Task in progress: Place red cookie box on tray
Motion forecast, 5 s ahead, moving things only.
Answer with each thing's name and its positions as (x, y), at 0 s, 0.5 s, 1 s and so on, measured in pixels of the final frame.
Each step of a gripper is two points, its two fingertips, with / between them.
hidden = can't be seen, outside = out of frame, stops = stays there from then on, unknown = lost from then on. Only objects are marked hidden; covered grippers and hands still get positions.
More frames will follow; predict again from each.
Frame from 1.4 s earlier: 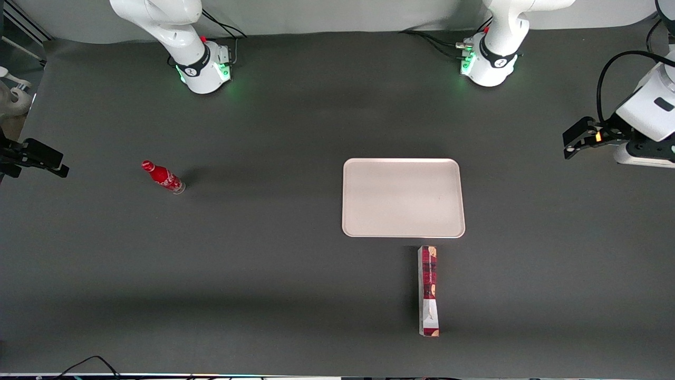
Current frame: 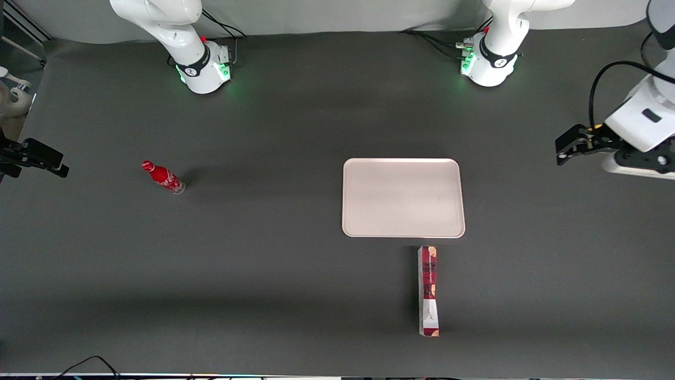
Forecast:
red cookie box: (428, 291) (428, 291) (428, 291) (428, 291) (428, 291) (428, 291) (428, 291) (431, 289) (446, 271) (465, 242) (473, 215)
gripper: (559, 162)/(606, 167) (514, 190)/(557, 197) (470, 227)/(508, 234) (438, 256)/(470, 262) (417, 268)/(447, 273) (415, 281)/(444, 287) (417, 286)/(437, 290) (425, 288)/(428, 288) (440, 277)/(442, 277) (467, 233)/(471, 234) (470, 215)/(473, 215)

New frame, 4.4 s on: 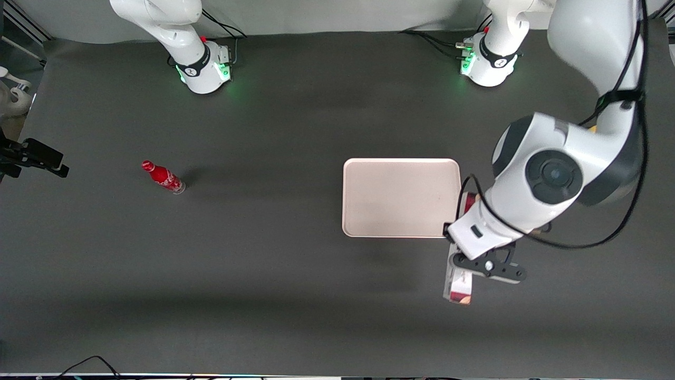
red cookie box: (463, 249) (474, 218) (464, 212) (457, 199) (451, 193) (449, 193) stops
gripper: (461, 245)/(464, 246) (472, 213)/(475, 214) (460, 212)/(463, 213) (453, 198)/(455, 198) (447, 192)/(449, 192) (445, 192)/(447, 192) (442, 192)/(446, 192) (432, 193)/(456, 193) (437, 196)/(465, 195) (479, 172)/(520, 172) (546, 173)/(593, 172)

